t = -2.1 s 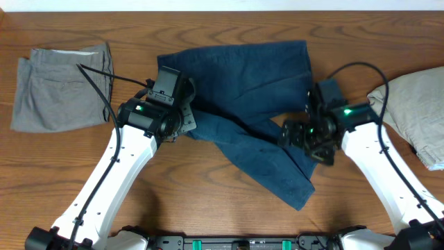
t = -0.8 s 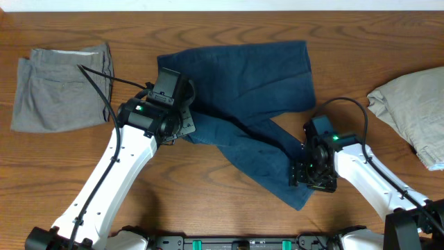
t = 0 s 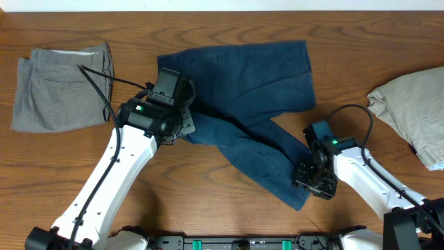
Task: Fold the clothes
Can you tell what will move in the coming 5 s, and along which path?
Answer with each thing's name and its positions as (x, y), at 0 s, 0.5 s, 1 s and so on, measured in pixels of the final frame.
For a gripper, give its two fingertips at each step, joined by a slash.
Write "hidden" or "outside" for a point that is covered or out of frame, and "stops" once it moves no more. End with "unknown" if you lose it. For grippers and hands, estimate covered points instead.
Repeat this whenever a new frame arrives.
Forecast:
navy blue shorts: (248, 108) (248, 108) (249, 111) (251, 113) (251, 110) (246, 93) (241, 81) (236, 78) (232, 77) (232, 78) (234, 96)
robot's left gripper: (178, 126)/(179, 126) (178, 126)/(179, 126) (178, 126)/(179, 126) (178, 126)/(179, 126) (178, 124)/(179, 124) (159, 101)/(160, 100) (153, 63)/(154, 62) (159, 42)/(168, 35) (142, 65)/(163, 51) (148, 87)/(163, 77) (159, 127)/(166, 123)
robot's right gripper: (295, 185)/(312, 193) (301, 191)/(308, 196) (309, 197)/(309, 197) (311, 185)/(311, 185) (307, 169)/(307, 169) (332, 85)/(332, 85) (334, 49)/(334, 49) (318, 35)/(322, 36) (297, 53)/(306, 55) (264, 94)/(269, 93) (292, 109)/(295, 109)

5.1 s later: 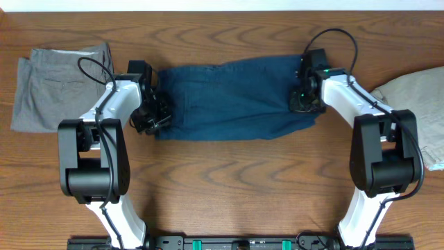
navy blue shorts: (234, 100) (238, 103) (238, 103) (237, 106) (223, 118) (230, 120) (236, 118) (241, 117) (237, 128) (250, 130) (256, 131)
robot's left gripper: (159, 132)/(167, 127) (143, 122)/(169, 109) (161, 127)/(174, 120) (170, 130)/(171, 129) (174, 113)/(175, 112) (188, 107)/(189, 106) (188, 107)/(189, 107) (209, 100)/(210, 100) (251, 118)/(252, 118) (232, 105)/(243, 105) (198, 103)/(219, 99)
robot's right gripper: (297, 108)/(301, 109) (297, 82)/(312, 84) (275, 94)/(289, 94) (268, 104)/(269, 104) (206, 145)/(206, 145) (215, 138)/(218, 138) (283, 127)/(285, 127) (269, 130)/(272, 130) (249, 141)/(253, 141) (289, 136)/(298, 136) (313, 109)/(328, 111)

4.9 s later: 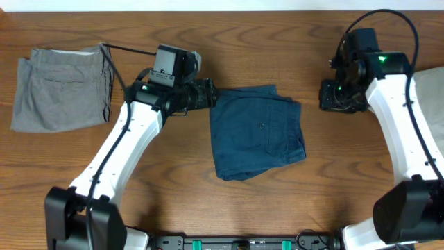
navy blue shorts: (256, 131) (256, 131) (259, 128) (273, 113) (282, 103) (282, 102) (280, 103) (278, 102) (274, 99) (282, 95) (326, 88)
robot's left gripper: (198, 98)/(218, 94) (207, 123)/(229, 118) (216, 130)/(234, 127) (236, 108)/(237, 107) (257, 97)/(258, 96) (225, 131)/(246, 119) (220, 111)/(245, 111) (226, 91)/(250, 95) (224, 101)/(248, 105) (217, 116)/(241, 120) (214, 116)/(239, 121)
robot's right gripper: (318, 106)/(329, 108) (294, 127)/(319, 129) (289, 134)/(310, 136) (311, 136)/(328, 145) (316, 135)/(332, 145) (309, 136)/(325, 147) (292, 134)/(305, 146) (286, 127)/(298, 142) (274, 115)/(289, 128) (290, 118)/(290, 118) (359, 76)/(359, 76)

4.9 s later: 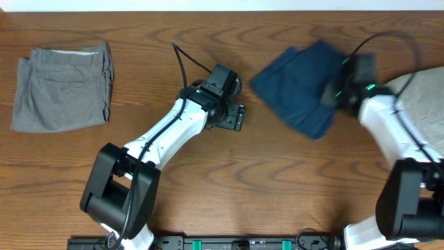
navy blue shorts: (305, 87) (408, 92) (417, 102) (424, 110) stops
robot's left gripper: (215, 116)/(239, 120) (214, 118)/(238, 122) (213, 119)/(237, 124) (211, 120)/(237, 125) (159, 104)/(191, 99) (114, 150)/(144, 130) (124, 147)/(158, 134) (118, 154)/(152, 142) stops
robot's right gripper: (337, 92)/(337, 92) (443, 88)/(443, 88) outside outside (377, 80)/(409, 94) (321, 101)/(356, 104) (324, 129)/(361, 132) (325, 161)/(363, 165) (325, 156)/(363, 159) (320, 142)/(360, 137) (318, 141)/(357, 137)

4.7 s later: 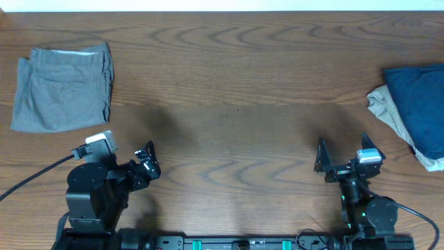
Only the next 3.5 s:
robot's left gripper: (117, 155)/(151, 142) (117, 155)/(151, 142) (117, 155)/(151, 142) (116, 158)/(151, 147) (124, 147)/(157, 142) (123, 142)/(157, 139) stops

